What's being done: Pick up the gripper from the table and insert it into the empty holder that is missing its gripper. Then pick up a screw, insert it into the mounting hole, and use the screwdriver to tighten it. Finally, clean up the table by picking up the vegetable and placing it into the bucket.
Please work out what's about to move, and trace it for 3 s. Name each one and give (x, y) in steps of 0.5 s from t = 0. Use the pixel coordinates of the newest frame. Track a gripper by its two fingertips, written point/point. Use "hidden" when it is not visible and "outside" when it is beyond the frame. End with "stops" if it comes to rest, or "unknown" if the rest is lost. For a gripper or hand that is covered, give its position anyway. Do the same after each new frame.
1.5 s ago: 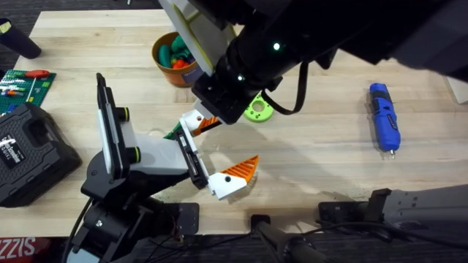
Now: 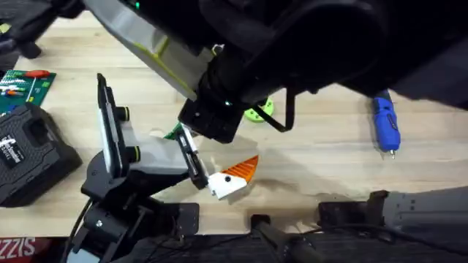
right gripper: (213, 104)/(216, 98) (211, 105)/(213, 99) (208, 106)/(211, 100) (207, 106)/(210, 100) (208, 108)/(213, 97) (215, 111)/(230, 79) (221, 114)/(246, 60)

